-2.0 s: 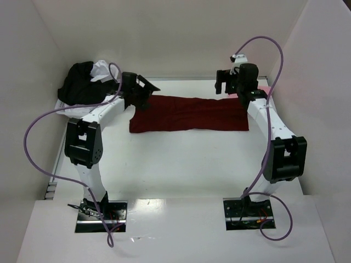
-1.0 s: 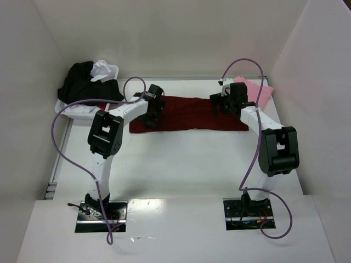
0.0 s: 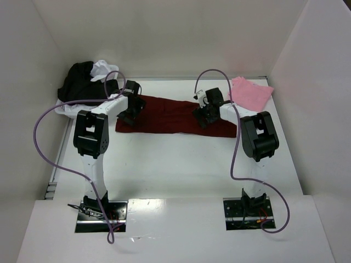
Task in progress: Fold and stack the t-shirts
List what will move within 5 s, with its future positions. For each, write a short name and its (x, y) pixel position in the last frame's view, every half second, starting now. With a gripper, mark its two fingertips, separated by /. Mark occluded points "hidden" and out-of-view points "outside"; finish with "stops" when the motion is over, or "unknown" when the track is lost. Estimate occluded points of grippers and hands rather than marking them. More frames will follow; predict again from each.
dark red t-shirt: (174, 117) (172, 119) (171, 129) (174, 143) (178, 146) (179, 146) (179, 146) (179, 146) (187, 138) stops
robot's left gripper: (134, 122)/(142, 109) (135, 121)/(144, 107) (139, 121)/(148, 109) (142, 116)/(155, 107) (164, 107)/(179, 103) (141, 72)/(159, 67) (146, 134)/(163, 131) (167, 146)/(184, 147) (165, 159)/(182, 161) (167, 164)/(184, 166) (164, 168)/(181, 169)
robot's right gripper: (201, 125)/(213, 116) (193, 128)/(205, 117) (177, 138)/(187, 125) (165, 166)/(173, 152) (163, 161)/(174, 148) (172, 98)/(188, 93) (173, 113)/(187, 111) (163, 112)/(178, 109) (176, 102)/(190, 101) (180, 98)/(194, 98) (181, 101)/(196, 101)

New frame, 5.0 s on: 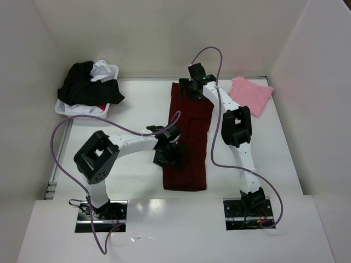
dark red t-shirt: (188, 136) (185, 138) (180, 137) (179, 136) (179, 136) (179, 136) (179, 136) (179, 136) (179, 136) (179, 135) (178, 125)
robot's left gripper: (164, 168)/(181, 169) (162, 171)/(179, 171) (161, 171)/(178, 172) (157, 155)/(175, 155) (157, 174)/(173, 171) (158, 179)/(173, 176) (156, 183)/(170, 179) (158, 184)/(171, 180) (162, 188)/(172, 186) (165, 187)/(165, 187) (165, 165)/(165, 165)
robot's right gripper: (181, 100)/(196, 100) (178, 106)/(192, 105) (169, 103)/(184, 102) (186, 86)/(202, 88) (201, 153)/(215, 159) (203, 172)/(213, 179) (200, 180)/(208, 184) (198, 181)/(205, 184) (199, 180)/(203, 182) (199, 179)/(199, 179) (191, 160)/(191, 160)

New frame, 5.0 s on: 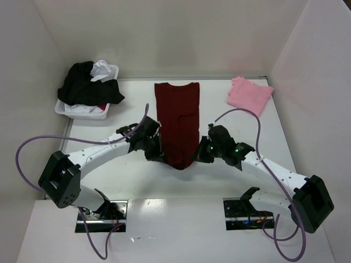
dark red t-shirt: (178, 124) (178, 116) (178, 113) (178, 113) (178, 113) (178, 113) (177, 114) (173, 116) (169, 118) stops
robot's left gripper: (165, 161)/(165, 161) (164, 129)/(164, 129) (155, 112)/(169, 109) (151, 118)/(164, 114) (156, 142)/(167, 138) (157, 142)/(167, 138) (161, 141)/(161, 141) (158, 148)/(158, 148) (152, 138)/(152, 138) (149, 112)/(149, 112) (140, 100)/(151, 93)
robot's right gripper: (191, 158)/(191, 158) (193, 125)/(193, 125) (185, 106)/(195, 111) (194, 108)/(203, 113) (197, 133)/(204, 136) (196, 136)/(202, 138) (196, 139)/(196, 139) (197, 142)/(197, 142) (192, 135)/(192, 135) (184, 108)/(184, 108) (181, 94)/(191, 98)

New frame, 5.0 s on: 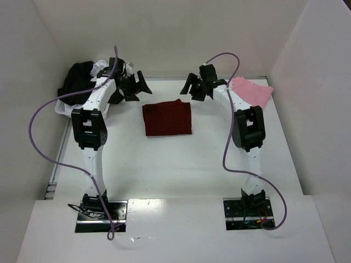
dark red t-shirt: (167, 118) (167, 118) (167, 118) (167, 118) (167, 118) (185, 108) (206, 96) (227, 89) (243, 89) (252, 90) (254, 95)
robot's left gripper: (140, 100)/(151, 93) (149, 114)/(152, 112) (142, 117)/(152, 111) (139, 102)/(151, 95) (137, 106)/(150, 99) (137, 107)/(149, 100) (138, 107)/(151, 100) stops
robot's right gripper: (181, 94)/(191, 98) (185, 114)/(189, 116) (185, 117)/(192, 120) (181, 113)/(193, 116) (181, 114)/(189, 116) (182, 116)/(182, 116) (208, 82)/(208, 82) (245, 82)/(245, 82) (262, 84)/(262, 84) (270, 83)/(270, 83) (269, 83)/(285, 91)

